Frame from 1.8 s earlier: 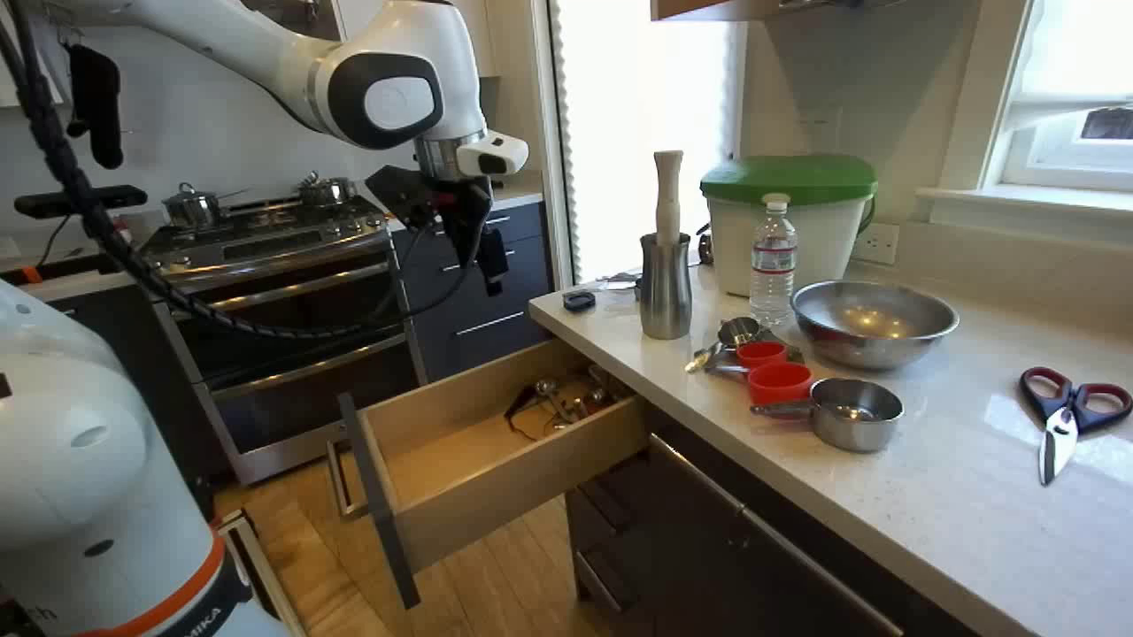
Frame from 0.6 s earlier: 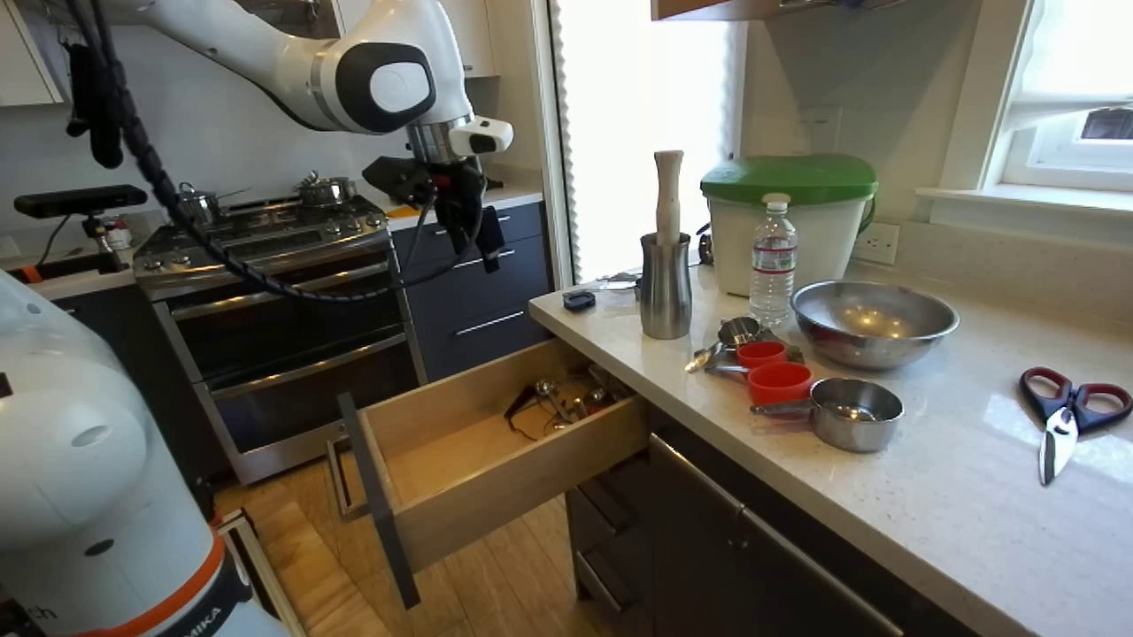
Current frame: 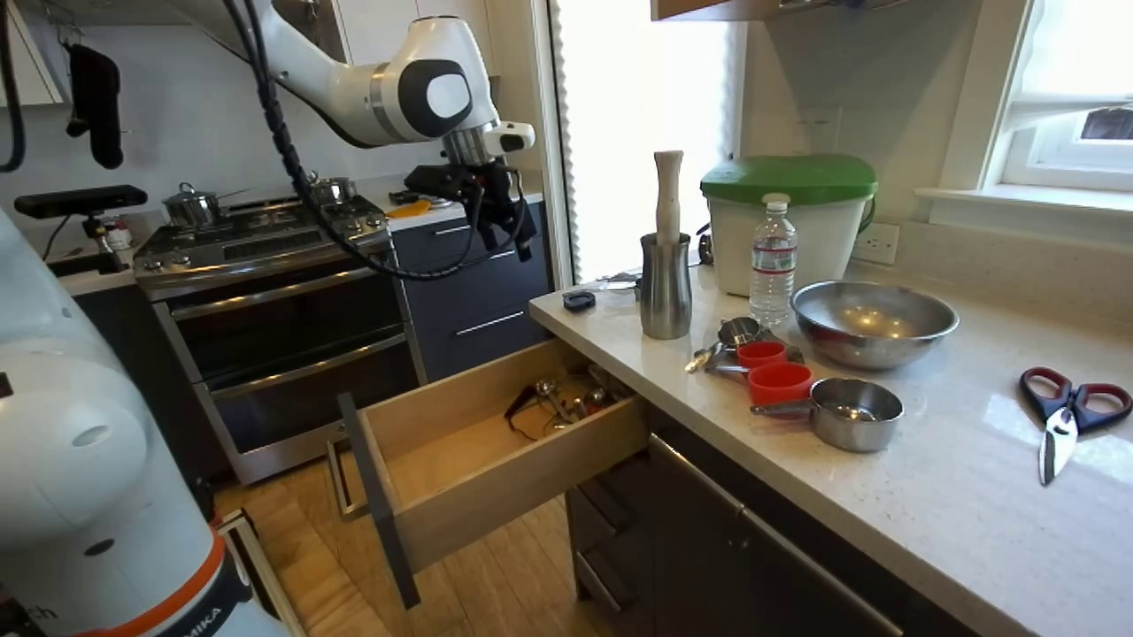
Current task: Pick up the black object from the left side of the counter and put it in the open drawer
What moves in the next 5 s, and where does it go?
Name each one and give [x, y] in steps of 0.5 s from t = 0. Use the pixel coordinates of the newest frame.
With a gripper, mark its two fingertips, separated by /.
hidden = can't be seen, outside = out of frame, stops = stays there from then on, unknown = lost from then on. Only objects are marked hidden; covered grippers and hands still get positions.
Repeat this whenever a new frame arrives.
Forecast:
gripper: [525, 259]/[493, 250] [548, 265]/[514, 259] [557, 266]/[522, 260] [560, 267]/[525, 261] [571, 280]/[534, 271] [583, 287]/[546, 279] [592, 293]/[554, 287] [597, 296]/[558, 291] [598, 301]/[559, 296] [593, 304]/[565, 301] [584, 310]/[556, 305]

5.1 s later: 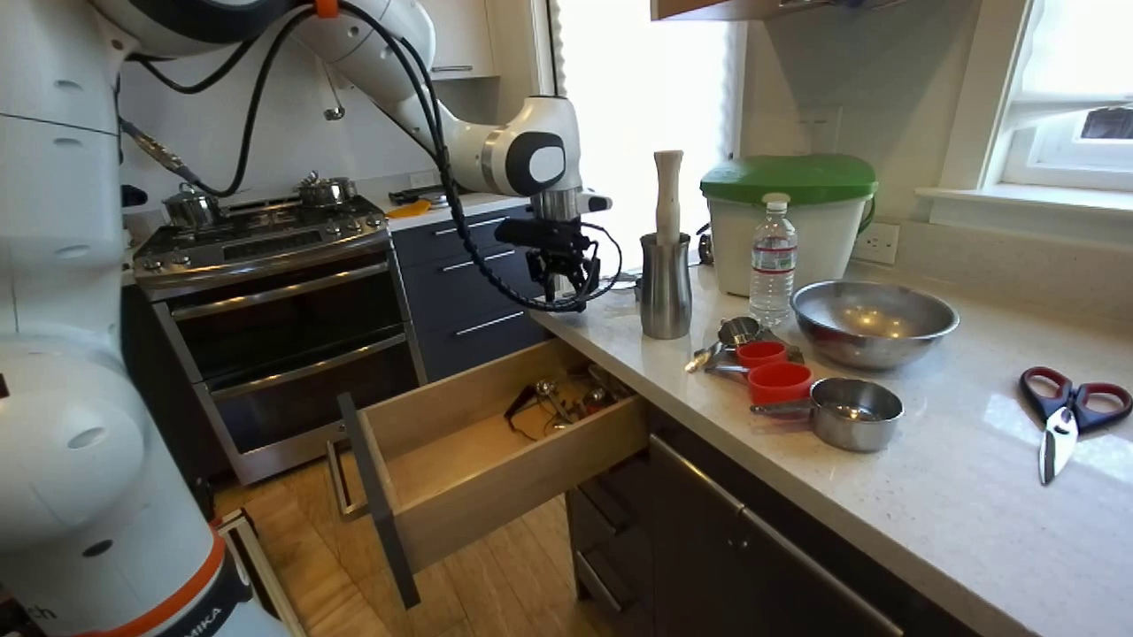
small black rounded case: [570, 304] [554, 317] [544, 337] [547, 357] [551, 377] [554, 389] [554, 403] [553, 417] [555, 423] stops
gripper: [580, 310]/[552, 304] [564, 324]/[537, 314] [559, 349]/[533, 335] [570, 368]/[545, 353] [567, 397]/[550, 380] [564, 398]/[550, 380] [562, 412]/[550, 393] [554, 429]/[546, 409] [558, 435]/[552, 416] [564, 441]/[560, 423] [572, 433]/[567, 416]

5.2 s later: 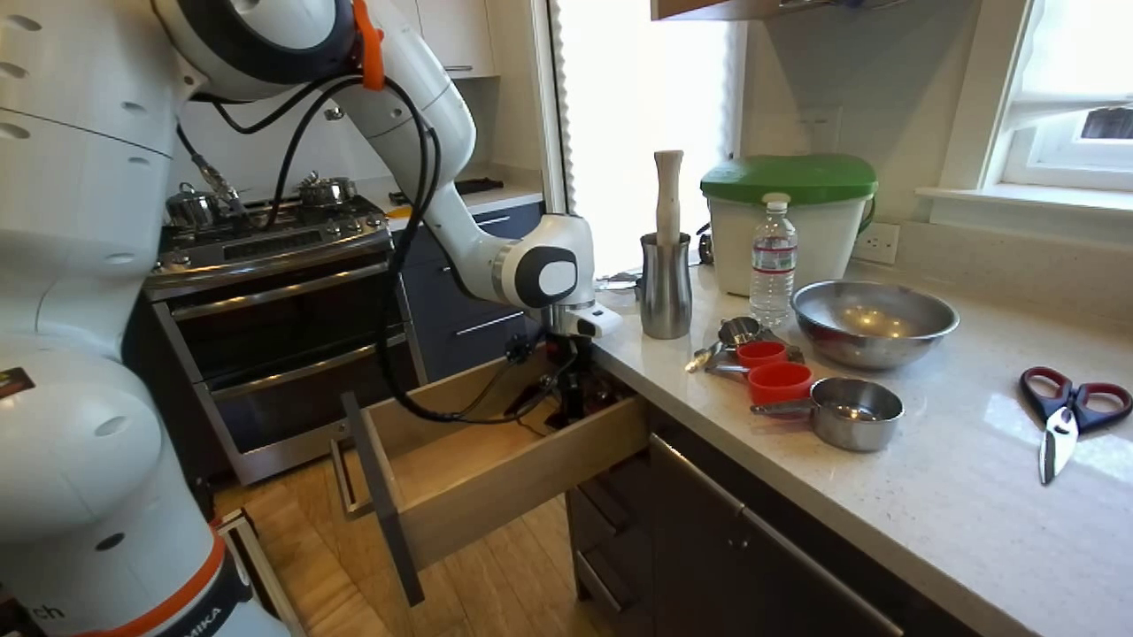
small black rounded case: [565, 419] [568, 419] [574, 419] stops
wooden drawer with dark front: [496, 449] [502, 446] stops
gripper: [572, 433]/[567, 416] [573, 431]/[569, 413] [579, 430]/[576, 409] [585, 431]/[584, 408] [591, 434]/[589, 410] [593, 440]/[592, 409] [596, 436]/[594, 412] [593, 437]/[591, 413] [587, 417]/[581, 383] [564, 396]/[550, 361] [549, 338]/[522, 312]

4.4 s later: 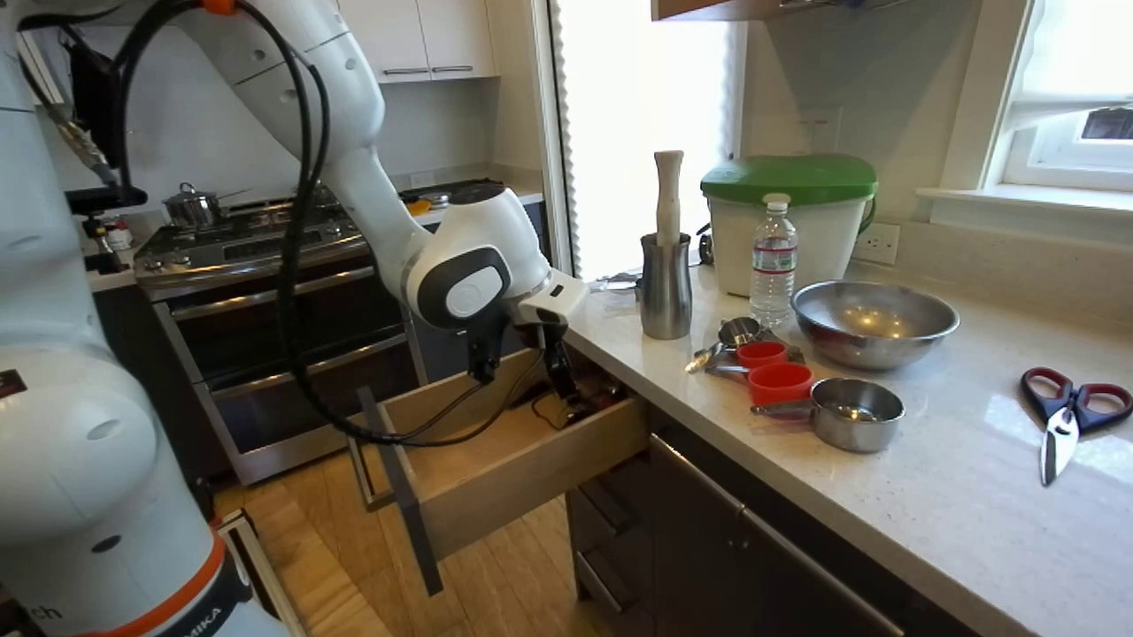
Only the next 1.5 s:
gripper: [573, 400]/[561, 365] [548, 353]/[523, 326] [538, 320]/[506, 297] [517, 345]/[484, 320]

